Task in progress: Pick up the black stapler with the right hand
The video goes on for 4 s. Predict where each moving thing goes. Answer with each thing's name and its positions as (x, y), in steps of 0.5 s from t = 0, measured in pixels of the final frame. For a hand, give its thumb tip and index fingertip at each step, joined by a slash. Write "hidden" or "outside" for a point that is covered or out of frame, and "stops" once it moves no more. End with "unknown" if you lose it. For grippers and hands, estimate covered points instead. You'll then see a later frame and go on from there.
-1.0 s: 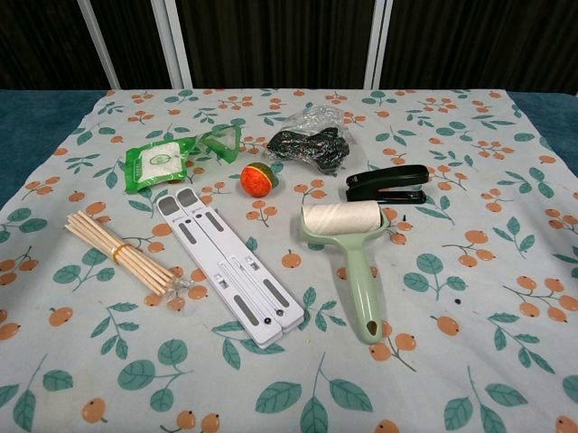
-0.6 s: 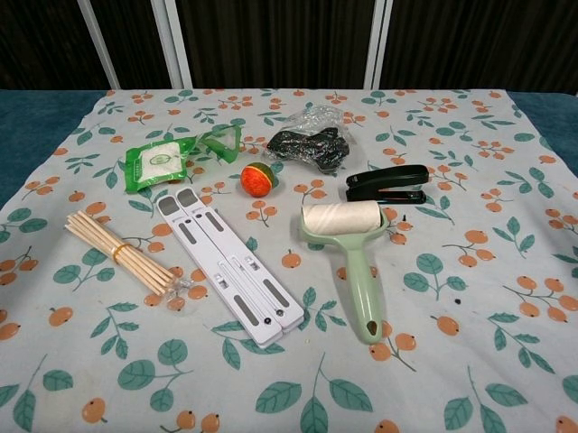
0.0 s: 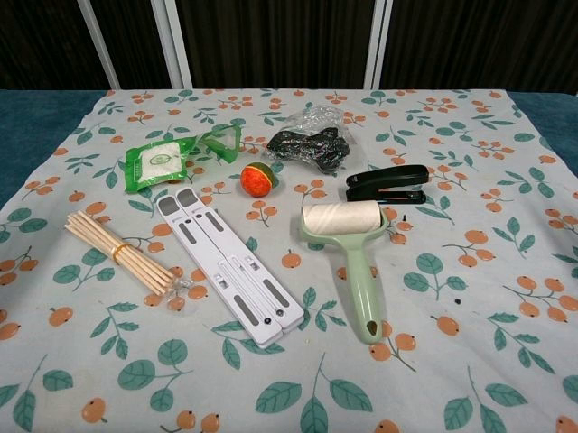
black stapler: (387, 185) (387, 185) (387, 185) (387, 185) (387, 185) (387, 185) (388, 186) (394, 179) (409, 156)
right robot hand: outside outside (576, 140)/(539, 88) (477, 184)/(442, 121) (407, 205)/(381, 154) (374, 204)/(363, 172) (368, 200)/(361, 177) (377, 192)/(368, 168) (392, 167)/(382, 140)

